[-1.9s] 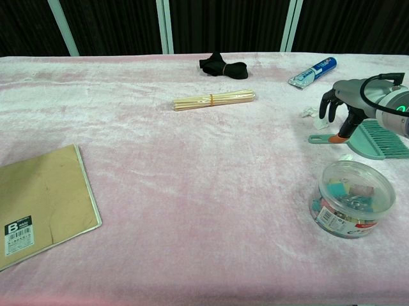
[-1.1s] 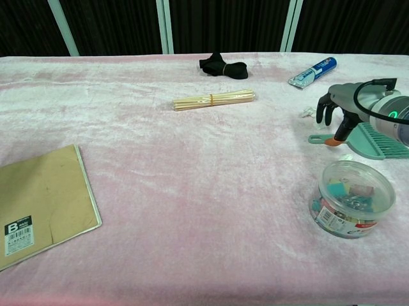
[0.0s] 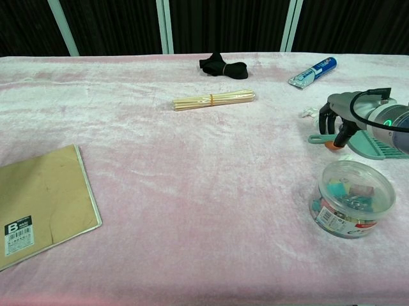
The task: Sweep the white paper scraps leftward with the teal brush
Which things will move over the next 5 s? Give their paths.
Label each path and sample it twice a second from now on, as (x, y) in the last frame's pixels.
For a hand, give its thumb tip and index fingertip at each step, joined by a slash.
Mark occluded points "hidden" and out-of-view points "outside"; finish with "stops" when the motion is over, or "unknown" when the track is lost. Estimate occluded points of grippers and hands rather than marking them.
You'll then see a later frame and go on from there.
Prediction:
teal hand brush: (370, 139) (370, 140) (367, 134) (367, 138) (359, 145) (341, 148) (308, 139) (269, 108) (308, 93) (333, 95) (324, 106)
crumpled white paper wad: (346, 163) (346, 163) (346, 163) (346, 163) (346, 163) hidden (309, 159) (282, 157) (274, 159) stops
five-fingered robot hand with orange thumb: (326, 144)/(323, 133) (325, 145)/(323, 135) (321, 135)/(320, 125) (321, 131)/(322, 120) (315, 130)/(316, 120) (300, 134)/(302, 125) (272, 115)/(276, 108) (243, 69)/(248, 61) (279, 61)/(282, 52) (304, 72)/(304, 64) (297, 86)/(296, 78)

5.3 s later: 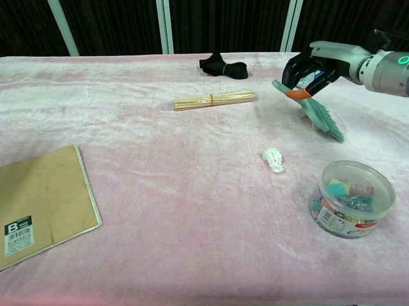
teal hand brush: (314, 112) (284, 119) (256, 108) (292, 113) (298, 134) (269, 137) (232, 115) (243, 74) (304, 82) (345, 102) (350, 128)
curled white paper scrap: (314, 119) (295, 126) (279, 137) (279, 138) (279, 138) hidden (233, 131) stops
crumpled white paper wad: (273, 159) (273, 159) (273, 159) (273, 159) (273, 159) (267, 159) (235, 154) (216, 153) stops
five-fingered robot hand with orange thumb: (287, 94)/(286, 87) (258, 94)/(256, 87) (233, 73)/(228, 71) (262, 90)/(260, 81) (264, 113)/(265, 105) (238, 107)/(240, 99) (216, 70)/(220, 62) (235, 22)/(239, 14) (279, 59)/(278, 50) (306, 98)/(303, 87) (307, 124)/(305, 115)

